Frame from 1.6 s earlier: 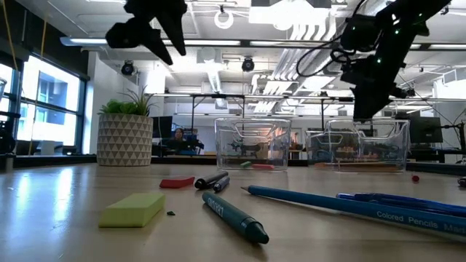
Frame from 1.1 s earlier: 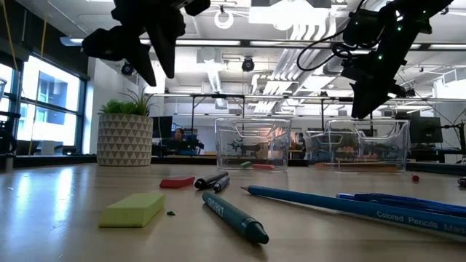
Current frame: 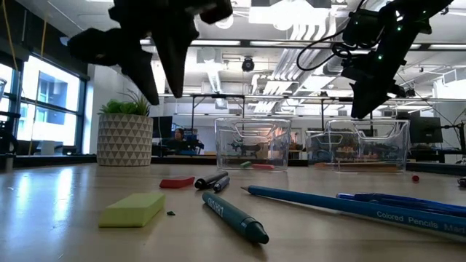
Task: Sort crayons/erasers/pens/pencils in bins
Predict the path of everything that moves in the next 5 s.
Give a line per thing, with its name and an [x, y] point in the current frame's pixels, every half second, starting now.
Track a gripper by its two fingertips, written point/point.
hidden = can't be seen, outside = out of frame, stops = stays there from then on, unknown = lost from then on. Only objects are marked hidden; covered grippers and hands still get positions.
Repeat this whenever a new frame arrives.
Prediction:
red eraser: [177, 182] [177, 182] [177, 181] [178, 177] [182, 171] [192, 146] [203, 120] [214, 97] [228, 89] [231, 114] [232, 130]
robot's left gripper: [167, 111]/[186, 106] [182, 149]/[202, 145] [183, 173]/[203, 172] [177, 182]/[196, 181] [172, 194]/[190, 195] [177, 192]/[178, 192] [201, 140]/[202, 140] [214, 98]/[214, 98] [227, 88]/[227, 88] [231, 121]/[231, 121] [229, 131]/[230, 130]
robot's right gripper: [353, 118]/[358, 119] [353, 118]/[358, 119] [353, 118]/[358, 119] [354, 118]/[359, 119] [354, 118]/[359, 119] [354, 118]/[359, 120] [352, 118]/[356, 119] [341, 112]/[346, 114] [325, 101]/[330, 104] [321, 96]/[327, 101] [318, 90]/[324, 96]

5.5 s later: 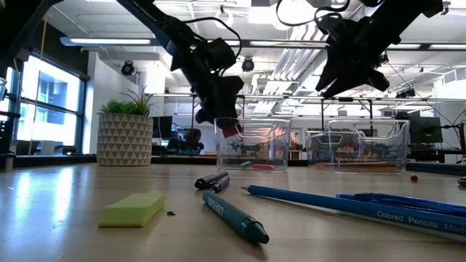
red eraser: [232, 130] [244, 149] [252, 163] stops
robot's left gripper: [230, 131]/[235, 128] [239, 116]/[244, 113] [246, 99]/[248, 101] [231, 95]/[235, 95] [220, 80]/[225, 76] [219, 88]/[226, 82] [209, 95]/[218, 91] [197, 98]/[205, 95] [193, 95]/[198, 90] [186, 52]/[191, 42] [182, 48]/[186, 41]
robot's right gripper: [316, 91]/[323, 97] [311, 82]/[317, 87] [303, 71]/[309, 75] [313, 80]/[318, 85] [360, 94]/[361, 99] [399, 102]/[393, 106] [429, 115]/[419, 119] [430, 119]/[417, 124] [453, 137]/[437, 141] outside/[444, 151] [439, 143]/[422, 147]

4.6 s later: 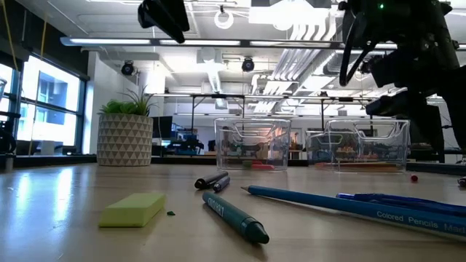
robot's left gripper: [185, 45]/[190, 36] [182, 48]/[186, 41] [174, 51]/[177, 45] [173, 52]/[176, 46] [174, 52]/[176, 46] [174, 52]/[176, 46] [174, 52]/[176, 46] [174, 51]/[176, 46] [170, 49]/[171, 44] [143, 53]/[144, 50] [134, 82]/[136, 80]
robot's right gripper: [465, 148]/[443, 152] [431, 136]/[415, 141] [441, 156]/[424, 159] [458, 159]/[430, 163] outside/[436, 171] outside/[445, 172] outside/[455, 186] outside/[460, 188] outside/[465, 189] [461, 188]/[461, 188] [451, 181]/[451, 181]

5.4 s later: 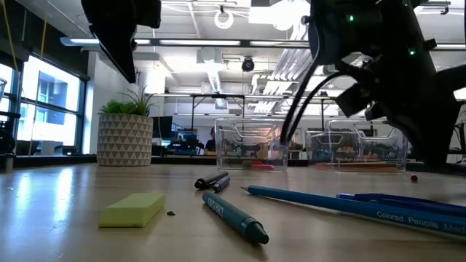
black pen: [453, 170] [438, 154] [399, 152] [350, 122] [293, 73] [276, 51] [268, 36] [260, 21] [248, 39] [207, 36] hidden
robot's left gripper: [135, 84]/[135, 81] [143, 83]/[142, 78] [159, 77]/[158, 71] [179, 64]/[178, 54] [209, 37]/[209, 23] [244, 34]/[248, 18] [261, 33]/[267, 17] [263, 32]/[265, 28] [260, 40]/[260, 39] [220, 53]/[221, 52] [144, 40]/[146, 39]
robot's right gripper: [441, 168]/[441, 168] [403, 147]/[403, 147] [355, 129]/[355, 129] [318, 93]/[318, 93] [282, 41]/[282, 41] [270, 9]/[270, 9] outside outside outside/[267, 4] [271, 20]/[276, 30] [275, 33]/[280, 41]

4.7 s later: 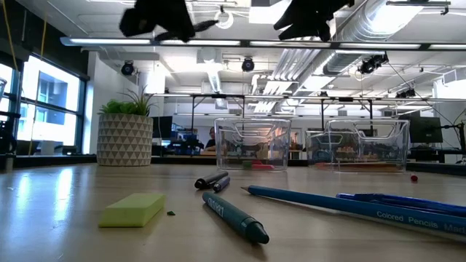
robot's left gripper: [196, 46]/[196, 45] [106, 32]/[108, 31] outside outside outside outside outside [25, 45]/[43, 42] [114, 64]/[127, 62] [184, 48]/[196, 41] [220, 14]/[230, 6]
robot's right gripper: [274, 29]/[279, 38] [276, 34]/[280, 42] [276, 35]/[281, 43] [276, 35]/[281, 43] [276, 35]/[281, 43] [276, 35]/[281, 43] [276, 35]/[281, 43] [283, 46]/[288, 52] [313, 74]/[319, 79] [322, 79]/[327, 83] [321, 79]/[327, 83]

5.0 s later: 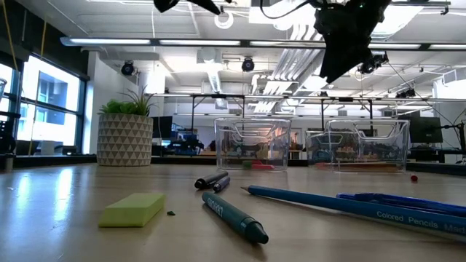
black pen: [212, 180] [212, 180] [212, 180] [212, 180] [211, 179] [206, 179] [202, 178] [188, 154] [164, 111] [135, 67] [66, 17]
robot's left gripper: [219, 15]/[229, 6] [215, 35]/[225, 28] [216, 90]/[230, 87] [213, 133]/[229, 133] [214, 162]/[231, 162] [212, 182]/[228, 184] [218, 182]/[220, 183] [214, 176]/[215, 176] [206, 146]/[206, 146] [170, 82]/[171, 82] [87, 32]/[88, 32]

